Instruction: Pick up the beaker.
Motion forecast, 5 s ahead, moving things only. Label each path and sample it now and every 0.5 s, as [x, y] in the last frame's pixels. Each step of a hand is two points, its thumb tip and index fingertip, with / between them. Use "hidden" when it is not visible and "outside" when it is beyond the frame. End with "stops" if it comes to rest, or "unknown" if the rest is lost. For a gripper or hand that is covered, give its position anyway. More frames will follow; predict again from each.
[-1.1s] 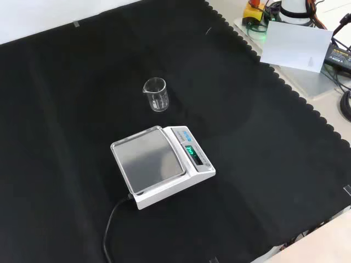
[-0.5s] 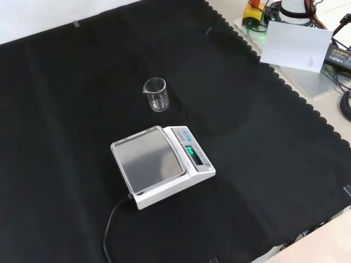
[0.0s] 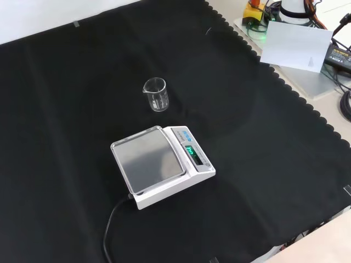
white five-fingered robot hand: outside outside outside [193, 21]/[144, 9] [189, 46]/[138, 38] [185, 63]/[133, 56] [181, 74]/[129, 67] [176, 84]/[126, 79] [180, 91]/[131, 87] [182, 96]/[133, 93] [180, 100]/[133, 97]

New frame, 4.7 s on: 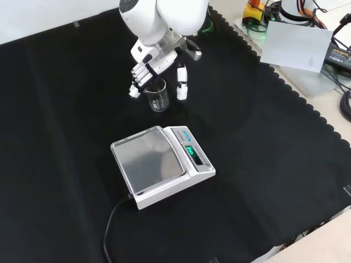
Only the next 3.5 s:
clear glass beaker: [157, 95] [157, 95] [157, 95] [158, 94] [158, 94] [157, 88] [157, 79] [158, 72]
white five-fingered robot hand: [182, 98]/[133, 95] [179, 101]/[133, 99] [174, 100]/[135, 101] [171, 98]/[144, 99] [170, 97]/[150, 96] [169, 93]/[149, 91] [169, 83]/[148, 81] [171, 76]/[149, 73]

